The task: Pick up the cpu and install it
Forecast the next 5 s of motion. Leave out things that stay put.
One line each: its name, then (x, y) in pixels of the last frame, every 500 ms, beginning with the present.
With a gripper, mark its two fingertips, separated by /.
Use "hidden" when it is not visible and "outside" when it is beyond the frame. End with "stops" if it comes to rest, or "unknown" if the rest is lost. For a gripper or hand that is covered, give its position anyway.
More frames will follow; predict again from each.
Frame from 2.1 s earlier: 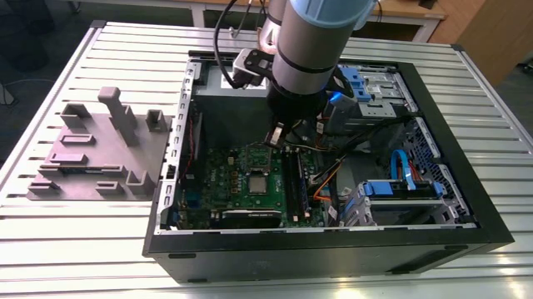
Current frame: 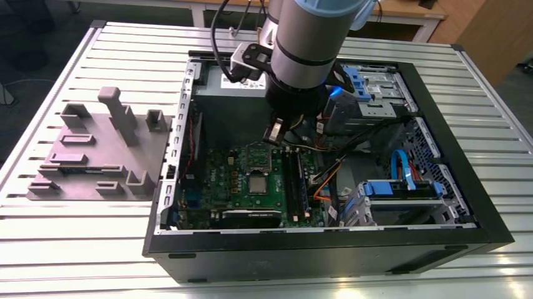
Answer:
metal CPU socket cover: (258, 157) (258, 157) (258, 158) (258, 159) (258, 161) (258, 162) (258, 163) (258, 164) (258, 165) (258, 167) (258, 176)
gripper: (278, 142)/(278, 142) (278, 142)/(278, 142) (278, 144)/(277, 144) (278, 146)/(278, 146) (278, 148)/(278, 148) (278, 149)/(278, 150) (278, 150)/(278, 150) (278, 152)/(278, 152) (278, 155)/(278, 155) stops

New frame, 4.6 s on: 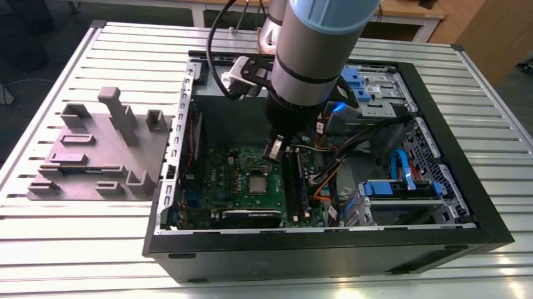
metal CPU socket cover: (258, 168) (258, 179) (257, 185) stops

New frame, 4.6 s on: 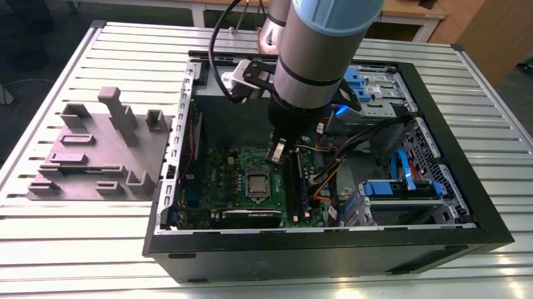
gripper: (281, 160)/(281, 160) (283, 158)/(283, 158) (285, 155)/(285, 155) (286, 152)/(285, 152) (286, 150)/(286, 150) stops

